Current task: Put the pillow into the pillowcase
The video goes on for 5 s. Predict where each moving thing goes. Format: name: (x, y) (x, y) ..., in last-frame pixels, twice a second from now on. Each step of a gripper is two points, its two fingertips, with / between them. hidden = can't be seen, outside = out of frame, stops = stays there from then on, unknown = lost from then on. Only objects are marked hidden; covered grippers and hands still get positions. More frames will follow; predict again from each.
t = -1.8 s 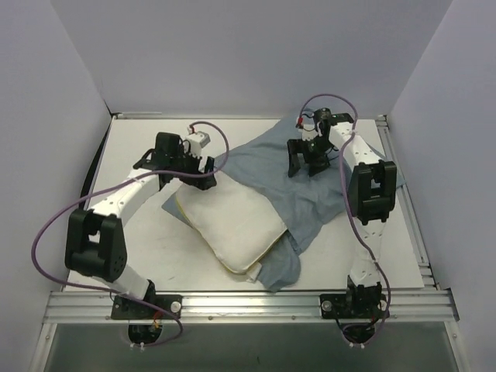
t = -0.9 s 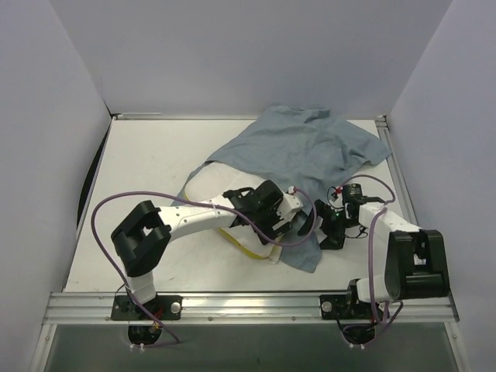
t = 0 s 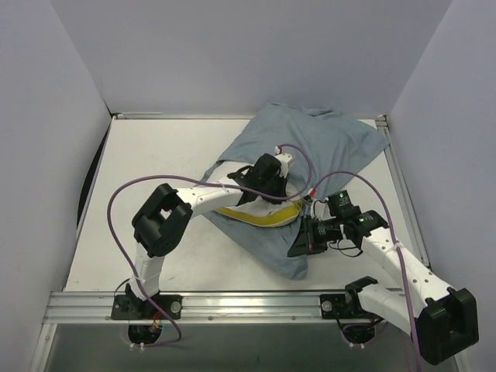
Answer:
white pillow with yellow band: (273, 172) (268, 183) (268, 183) (270, 183) (276, 181) (275, 171) (282, 177) (294, 190) (277, 188) (241, 192) (205, 199)
blue and plaid pillowcase: (289, 176) (280, 183) (280, 183) (281, 183) (284, 183) (271, 179) (274, 187) (291, 198) (271, 195) (228, 201) (184, 212)
robot's left gripper: (285, 198)/(285, 198) (234, 171)/(251, 181) (180, 178)/(200, 179) (169, 198)/(187, 195) (191, 187)/(193, 187) (161, 203)/(161, 203) (156, 222)/(166, 226) (229, 191)/(235, 208) (245, 210)/(245, 210) (235, 220)/(240, 232) (211, 174)/(226, 179)
robot's right gripper: (288, 255)/(290, 256) (283, 206)/(305, 199) (221, 201)/(239, 179) (234, 203)/(236, 200) (242, 202)/(244, 200) (256, 185)/(258, 182) (265, 203)/(267, 201) (300, 213)/(321, 206) (308, 230)/(326, 233) (273, 178)/(289, 178) (272, 164)/(289, 171)

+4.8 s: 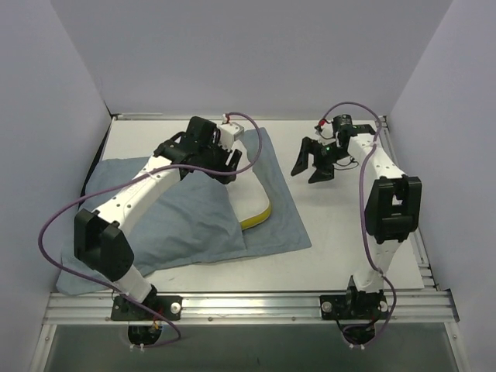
white pillow with yellow band: (205, 199) (205, 199) (226, 198) (226, 198) (227, 196) (233, 187) (233, 185) (232, 186) (229, 190) (224, 194) (224, 194)
blue and plaid pillowcase: (184, 212) (184, 212) (198, 208) (199, 208) (202, 205) (216, 193) (221, 191) (220, 192) (219, 198) (213, 200) (211, 200)
robot's left gripper: (220, 168)/(235, 177) (205, 180)/(218, 182) (238, 175)/(246, 177) (244, 155)/(255, 159) (273, 153)/(273, 153) (276, 150)/(287, 155) (253, 186)/(266, 195) (288, 197)/(288, 197) (275, 214)/(282, 220) (281, 186)/(287, 201) (295, 193)/(297, 211)
robot's right gripper: (291, 174)/(307, 181) (255, 194)/(259, 196) (285, 184)/(295, 192) (277, 178)/(288, 186) (278, 186)/(279, 188) (285, 162)/(290, 169) (288, 187)/(295, 195) (283, 200)/(284, 202) (285, 204)/(290, 212) (309, 208)/(328, 216) (302, 222)/(304, 223)

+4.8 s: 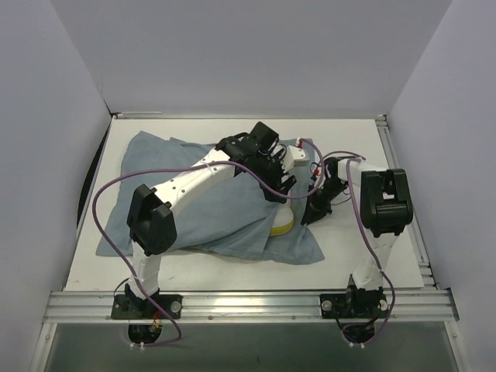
white pillow with yellow band: (224, 194) (224, 194) (198, 188) (196, 185) (194, 185) (191, 185) (194, 187) (200, 190) (199, 192) stops
blue and plaid pillowcase: (211, 200) (212, 199) (202, 194) (198, 188) (197, 190) (197, 193) (202, 197) (210, 200) (211, 202) (212, 205) (213, 206)
robot's left gripper: (282, 186)/(286, 203) (290, 209)/(290, 218) (246, 212)/(246, 215) (239, 208)/(238, 216) (276, 200)/(275, 214) (248, 146)/(256, 159) (254, 166)/(257, 175) (251, 159)/(253, 167) (258, 165)/(264, 180) (233, 149)/(245, 158) (195, 164)/(211, 171)
robot's right gripper: (302, 224)/(305, 225) (307, 218)/(308, 219) (323, 213)/(324, 215) (329, 214)/(331, 216) (324, 173)/(338, 184) (283, 169)/(297, 173) (311, 196)/(312, 197) (338, 191)/(340, 192) (335, 185)/(342, 189) (322, 170)/(333, 176) (256, 190)/(273, 191)

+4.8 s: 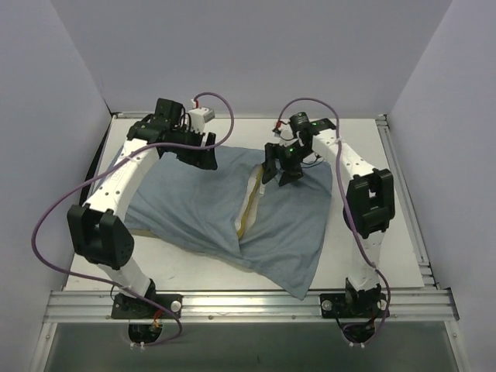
white pillow with yellow band: (198, 195) (198, 195) (206, 191) (215, 194) (220, 197) (222, 196) (222, 194) (225, 196) (228, 198) (234, 186) (245, 166)
blue and plaid pillowcase: (213, 206) (213, 206) (222, 201) (233, 203) (237, 205) (235, 203) (234, 200) (233, 199) (233, 199) (237, 187) (244, 166)
robot's left gripper: (201, 162)/(217, 168) (188, 169)/(204, 177) (223, 178)/(231, 186) (245, 188)/(252, 192) (256, 199)/(266, 214) (264, 204)/(264, 204) (273, 176)/(273, 176) (277, 192)/(277, 192) (286, 190)/(292, 198) (228, 229)/(231, 241) (260, 182)/(266, 192)
robot's right gripper: (264, 183)/(280, 186) (264, 201)/(270, 201) (289, 163)/(291, 164) (280, 177)/(281, 178) (289, 178)/(290, 179) (300, 179)/(301, 180) (269, 196)/(270, 197) (267, 151)/(267, 152) (311, 165)/(319, 176) (321, 204)/(342, 207) (340, 212)/(364, 209)

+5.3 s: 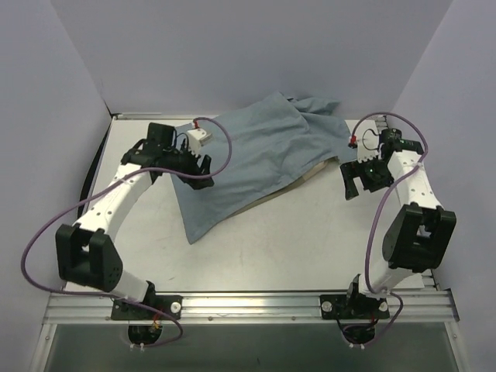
white pillow with yellow band: (250, 157) (242, 158) (234, 162) (233, 165) (233, 165) (233, 165) (233, 165) (233, 165) (231, 159) (230, 149) (236, 200)
blue and plaid pillowcase: (250, 160) (244, 160) (240, 162) (243, 166) (243, 166) (245, 165) (245, 165) (245, 165) (243, 158) (240, 146) (246, 191)
robot's left gripper: (203, 172)/(215, 183) (185, 212)/(200, 222) (148, 206)/(165, 212) (140, 223)/(155, 230) (137, 225)/(153, 232) (144, 223)/(159, 235) (137, 212)/(152, 223) (139, 215)/(152, 229) (144, 183)/(144, 183) (102, 117)/(102, 117) (120, 102)/(120, 102)
robot's right gripper: (347, 198)/(371, 191) (319, 162)/(339, 150) (291, 206)/(300, 194) (321, 210)/(338, 193) (316, 198)/(318, 194) (326, 199)/(327, 197) (328, 199)/(330, 197) (329, 198)/(330, 196) (345, 165)/(346, 163) (385, 110)/(388, 108) (385, 84)/(388, 83)

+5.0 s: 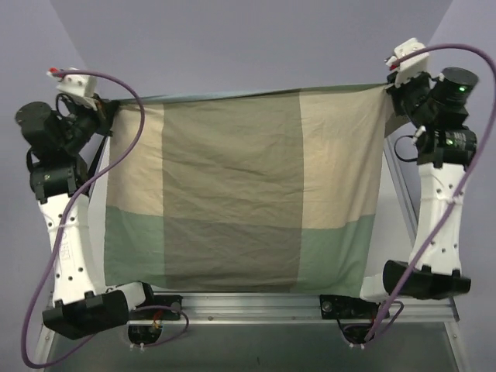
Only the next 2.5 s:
white pillow with yellow band: (236, 200) (240, 193) (240, 188) stops
blue and plaid pillowcase: (245, 191) (256, 193) (258, 188) stops
robot's left gripper: (115, 100)/(115, 100) (114, 110)/(138, 112) (138, 149)/(162, 156) (169, 194)/(189, 201) (165, 187)/(186, 194) (169, 186)/(189, 194)
robot's right gripper: (391, 84)/(394, 82) (347, 104)/(374, 89) (348, 147)/(376, 132) (339, 173)/(350, 172) (373, 167)/(376, 166) (371, 164)/(400, 161)

